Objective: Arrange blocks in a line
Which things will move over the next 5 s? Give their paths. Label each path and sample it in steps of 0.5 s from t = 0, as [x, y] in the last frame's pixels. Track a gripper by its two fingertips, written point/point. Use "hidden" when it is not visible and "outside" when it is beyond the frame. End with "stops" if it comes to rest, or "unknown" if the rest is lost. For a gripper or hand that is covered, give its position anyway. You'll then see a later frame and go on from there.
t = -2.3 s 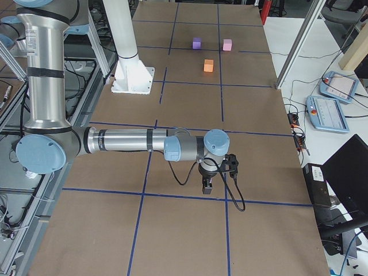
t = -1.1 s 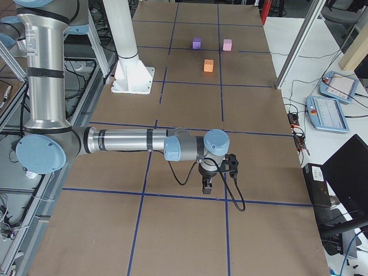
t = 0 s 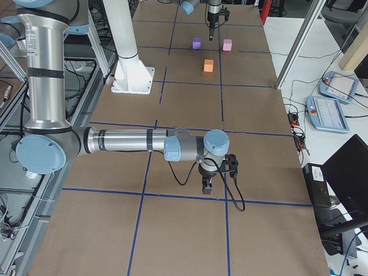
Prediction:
orange block: [209, 66] [209, 66] [209, 66] [209, 66] [209, 66] [209, 60] [210, 53] [211, 46] [212, 40] stops
right gripper: [210, 40]/[211, 36] [210, 49]/[210, 44] [209, 58]/[209, 53] [209, 65]/[209, 60] [208, 68]/[209, 63] [209, 63]/[209, 59] [209, 56]/[210, 52] [210, 49]/[211, 45] [212, 43]/[212, 39] stops

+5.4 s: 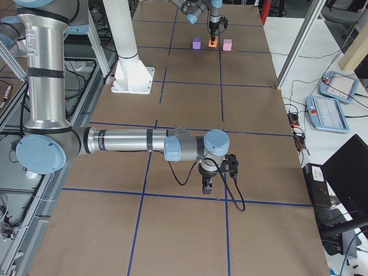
right gripper: [213, 44]/[213, 40] [215, 42]/[215, 38] [218, 35]/[218, 31] [222, 25]/[222, 21] outside outside outside outside outside outside outside

